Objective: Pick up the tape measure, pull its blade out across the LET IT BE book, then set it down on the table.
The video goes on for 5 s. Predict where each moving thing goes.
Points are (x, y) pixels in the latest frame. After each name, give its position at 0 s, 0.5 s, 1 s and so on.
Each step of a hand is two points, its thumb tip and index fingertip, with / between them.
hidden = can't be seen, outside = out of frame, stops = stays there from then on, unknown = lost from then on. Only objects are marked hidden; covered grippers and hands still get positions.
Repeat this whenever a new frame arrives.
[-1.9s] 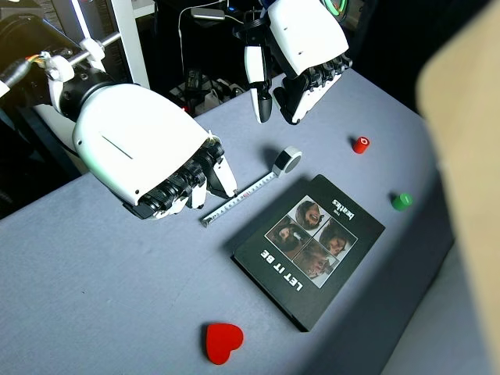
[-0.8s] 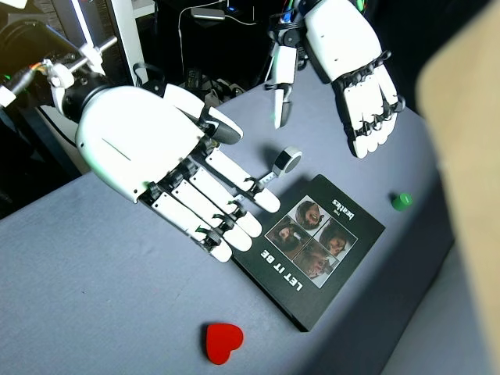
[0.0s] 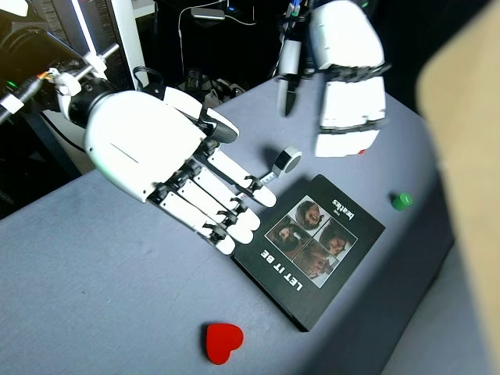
right robot hand: (285, 114)/(321, 155) (259, 105)/(271, 148) (247, 116)/(265, 157) (252, 131)/(275, 170) (267, 142)/(293, 178) (274, 146)/(299, 179) (276, 147)/(301, 180) (274, 145)/(299, 177) stops

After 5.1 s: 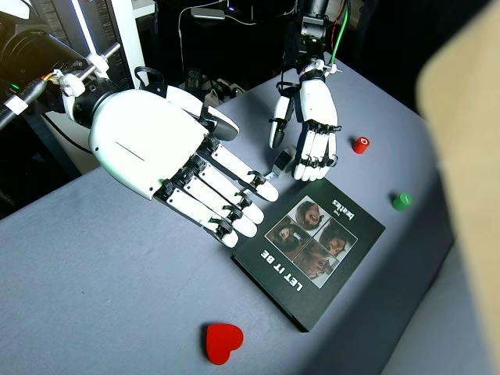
silver tape measure: (287, 161) (287, 161) (287, 161) (287, 161) (287, 161) (287, 161) (287, 160) (285, 155) (286, 151) (305, 150) (335, 147)
left robot hand: (235, 135)/(276, 198) (235, 135)/(275, 198) (235, 135)/(274, 198) (235, 135)/(275, 198) (235, 135)/(274, 198) (234, 136)/(274, 198) (234, 136)/(274, 198) (234, 135)/(276, 196) (236, 128)/(281, 188) (246, 126)/(295, 178) (285, 162)/(321, 203)
right robot hand: (273, 147)/(297, 178) (275, 146)/(298, 178) (274, 143)/(296, 175) (271, 142)/(292, 174) (268, 144)/(288, 176) (269, 149)/(290, 181) (271, 152)/(288, 182) (279, 147)/(279, 167) (280, 142)/(280, 164) (296, 146)/(304, 168) (323, 148)/(329, 171)

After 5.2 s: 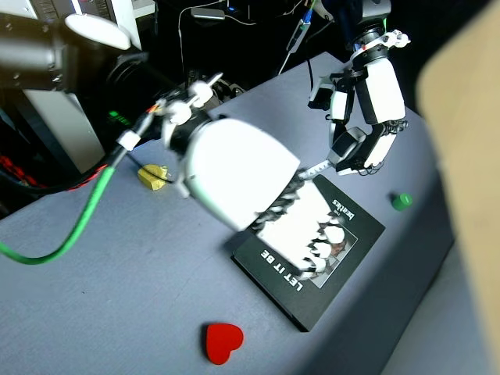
silver tape measure: (347, 146) (353, 146) (360, 145) stops
left robot hand: (301, 177)/(331, 213) (306, 179)/(336, 208) (310, 182)/(341, 203) (312, 184)/(343, 200) (310, 186)/(340, 202) (309, 189)/(339, 205) (308, 191)/(336, 209) (306, 195)/(331, 213) (306, 195)/(330, 215) (305, 197)/(327, 216) (306, 199)/(324, 215)
right robot hand: (334, 148)/(340, 172) (340, 149)/(346, 172) (346, 150)/(352, 172) stops

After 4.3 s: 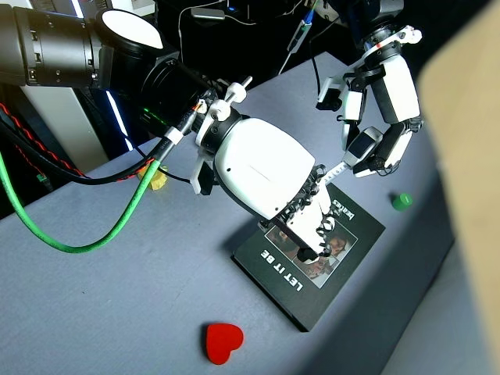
left robot hand: (305, 196)/(328, 216) (306, 198)/(326, 215) (307, 201)/(323, 214) (304, 203)/(318, 216) (298, 206)/(312, 222) (287, 212)/(301, 226) (276, 226)/(292, 240) (264, 241)/(281, 259) (253, 256)/(269, 278) (243, 269)/(260, 294) (239, 274)/(256, 299)

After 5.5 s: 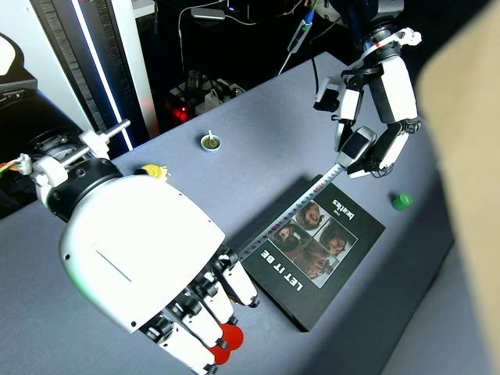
silver tape measure: (356, 147) (360, 146) (364, 147) (369, 150) (370, 158) (368, 170) (365, 174) (363, 174) stops
left robot hand: (235, 278)/(253, 304) (242, 274)/(259, 299) (245, 240)/(272, 272) (247, 200)/(286, 241) (244, 173)/(287, 222) (238, 155)/(279, 213) (232, 129)/(272, 190) (228, 135)/(266, 200) (223, 140)/(260, 206) (219, 144)/(254, 209) (216, 146)/(251, 211)
right robot hand: (339, 150)/(351, 175) (343, 149)/(355, 174) (348, 150)/(359, 175) (353, 151)/(363, 177) (354, 158)/(364, 183) (354, 168)/(362, 193) (351, 172)/(359, 196) (348, 171)/(356, 194) stops

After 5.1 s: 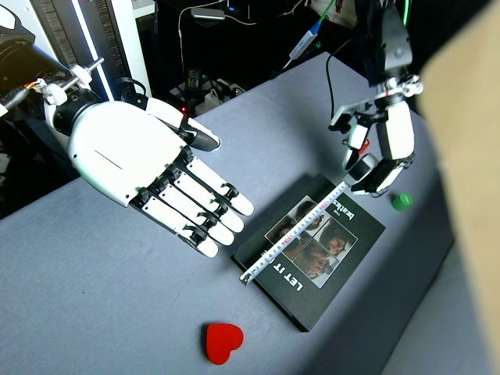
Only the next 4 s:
silver tape measure: (361, 170) (350, 147) (330, 133) (318, 136) (311, 143) (310, 145) (310, 148) (312, 158) (316, 162)
right robot hand: (346, 168)/(354, 191) (335, 147)/(342, 169) (317, 135)/(322, 155) (305, 136)/(310, 157) (299, 141)/(304, 161) (296, 144)/(305, 164) (296, 148)/(313, 167) (310, 152)/(335, 173) (343, 151)/(382, 177)

